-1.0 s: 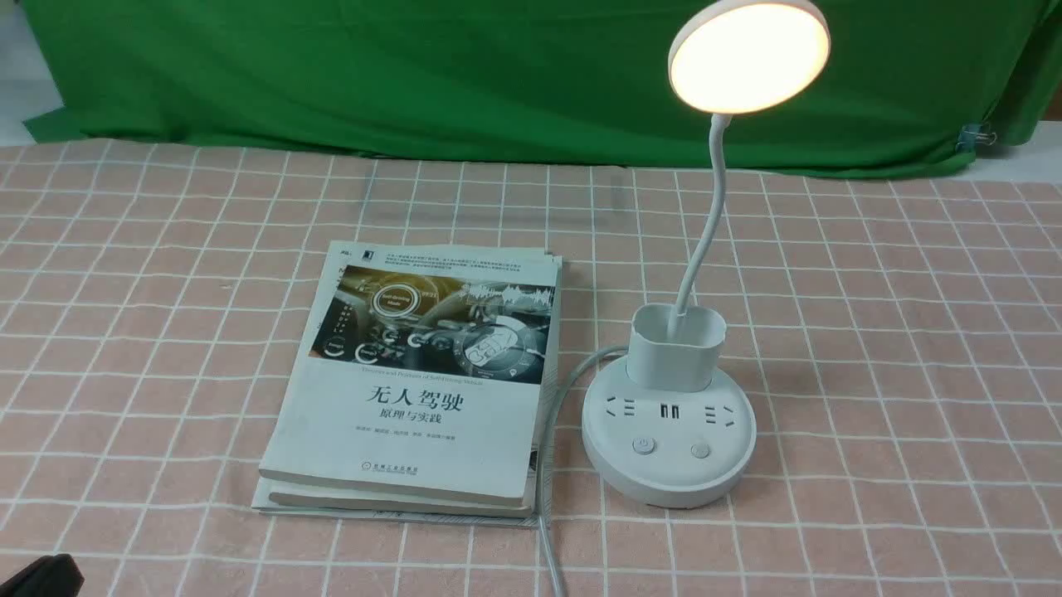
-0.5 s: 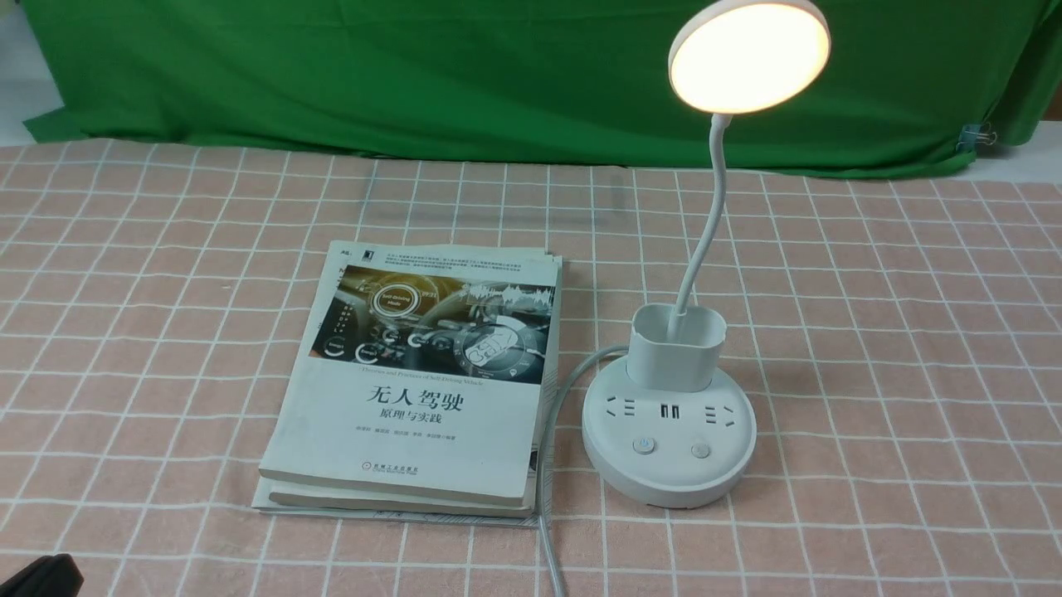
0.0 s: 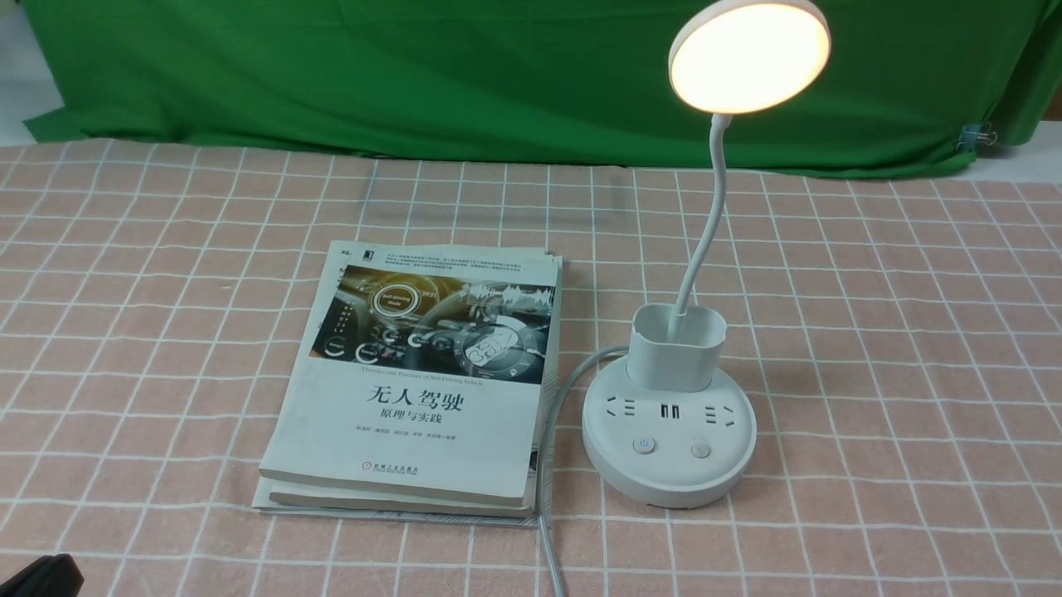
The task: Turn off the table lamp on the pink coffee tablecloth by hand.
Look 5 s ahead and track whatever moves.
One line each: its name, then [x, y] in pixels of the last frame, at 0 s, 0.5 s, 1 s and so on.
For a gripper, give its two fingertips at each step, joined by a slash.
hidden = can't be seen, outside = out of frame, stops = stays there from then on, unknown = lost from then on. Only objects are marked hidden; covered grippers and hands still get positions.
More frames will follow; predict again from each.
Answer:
robot's right gripper: outside outside outside [1042, 391]/[1049, 391] [811, 470]/[816, 469] [709, 424]/[714, 422] [697, 444]/[702, 442] [696, 454]/[700, 452] [694, 457]/[699, 455] [701, 434]/[706, 433] [697, 455]/[701, 453]

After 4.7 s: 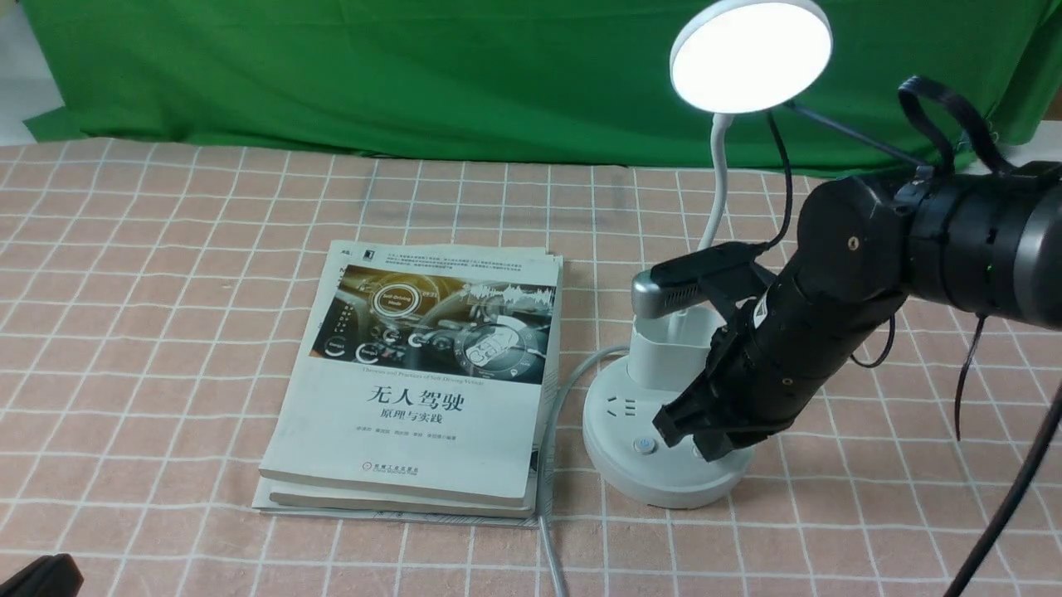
robot's right gripper: [700, 450]/[705, 448] [699, 448]/[704, 446] [687, 458]/[692, 456] [691, 428]/[695, 426] [684, 447]/[688, 445] [732, 443]/[736, 441] [864, 456]/[869, 453] [956, 382]/[962, 379] outside outside outside

